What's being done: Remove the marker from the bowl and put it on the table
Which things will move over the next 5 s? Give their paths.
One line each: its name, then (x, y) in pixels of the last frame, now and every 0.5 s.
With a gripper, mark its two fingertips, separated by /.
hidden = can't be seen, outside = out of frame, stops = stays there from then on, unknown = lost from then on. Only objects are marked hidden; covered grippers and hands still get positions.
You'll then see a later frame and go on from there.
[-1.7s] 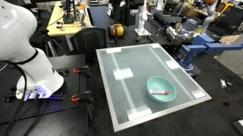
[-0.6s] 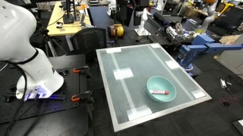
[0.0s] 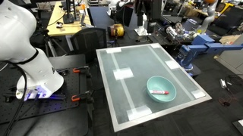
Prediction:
gripper: (151, 32)/(141, 26) (157, 43)/(152, 34) (159, 54)/(158, 44) (159, 63)/(159, 52) (158, 65)/(159, 54) (158, 67)/(158, 55) (160, 71)/(159, 59) (162, 78)/(161, 66) (166, 84)/(165, 72) (168, 88)/(167, 75) (167, 90)/(166, 78)

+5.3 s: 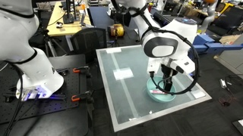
red and white marker: (159, 92) (159, 92) (159, 92) (159, 92) (159, 92) (159, 92) (160, 93) (161, 93) (163, 87) (166, 81) (165, 73)
gripper: (165, 91)/(165, 79) (161, 93)/(162, 82) (160, 94)/(160, 83) (160, 95)/(159, 83) (159, 96)/(157, 85) (158, 97)/(156, 86) (156, 95)/(156, 91) (157, 94)/(157, 91) (161, 89)/(161, 87) (163, 84)/(162, 82) (164, 74)/(163, 72)

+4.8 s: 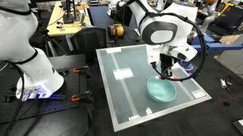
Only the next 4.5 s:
red and white marker: (167, 78) (161, 67) (156, 56) (144, 50) (137, 50) (132, 54) (131, 57) (131, 59) stops
gripper: (163, 79)/(163, 77) (162, 66)/(161, 64) (153, 57)/(152, 55) (143, 50)/(141, 49) (135, 51)/(133, 50) (132, 55)/(130, 54) (132, 57)/(130, 55) (135, 57)/(128, 54) (140, 53)/(130, 49) (141, 50)/(131, 46)

